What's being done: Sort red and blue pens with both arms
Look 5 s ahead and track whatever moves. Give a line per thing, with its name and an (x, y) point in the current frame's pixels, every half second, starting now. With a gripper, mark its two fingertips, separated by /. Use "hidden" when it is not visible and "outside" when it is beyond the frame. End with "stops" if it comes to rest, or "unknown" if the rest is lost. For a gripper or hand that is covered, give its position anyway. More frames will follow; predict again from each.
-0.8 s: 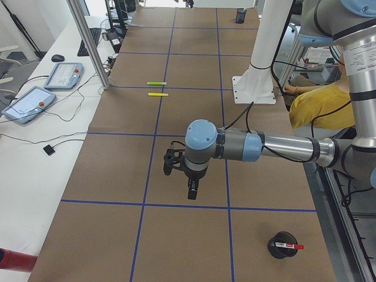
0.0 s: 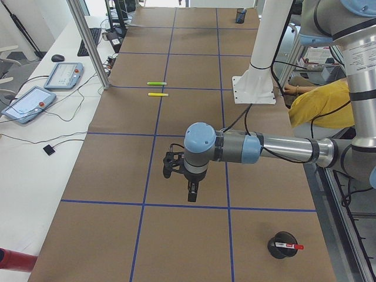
right gripper: (180, 5)/(180, 4) (189, 5)/(189, 4) (195, 6)/(195, 5) stops

